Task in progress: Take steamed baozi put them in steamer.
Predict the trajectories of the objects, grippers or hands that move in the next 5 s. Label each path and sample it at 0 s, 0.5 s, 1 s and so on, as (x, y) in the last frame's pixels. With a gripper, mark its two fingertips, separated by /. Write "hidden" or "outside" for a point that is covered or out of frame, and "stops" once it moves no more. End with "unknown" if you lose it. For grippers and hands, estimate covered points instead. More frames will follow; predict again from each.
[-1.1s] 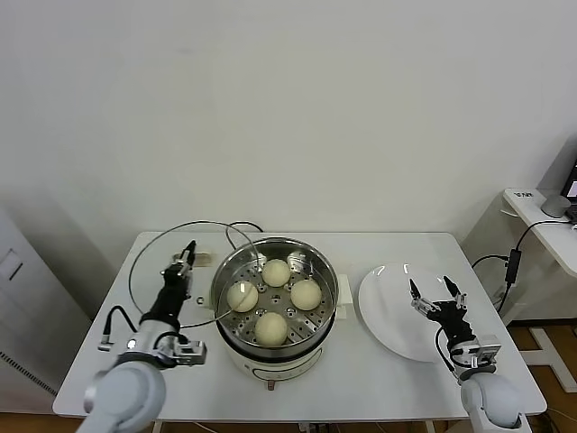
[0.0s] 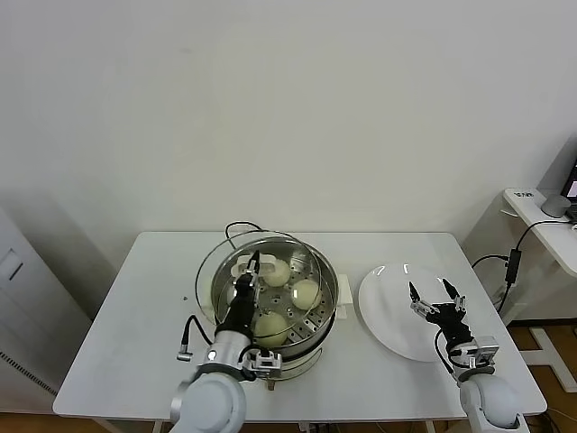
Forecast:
glass steamer lid: (258, 284) (269, 290) (271, 290) stops
robot's left gripper: (253, 252)/(254, 253) (267, 256)/(267, 258) (273, 259)/(273, 261) (272, 260)/(273, 262) (268, 261)/(270, 270) (258, 241)/(279, 272) (174, 215)/(214, 229) (140, 263)/(175, 266) (128, 288)/(162, 287) (124, 292)/(159, 289) (125, 292)/(159, 289)

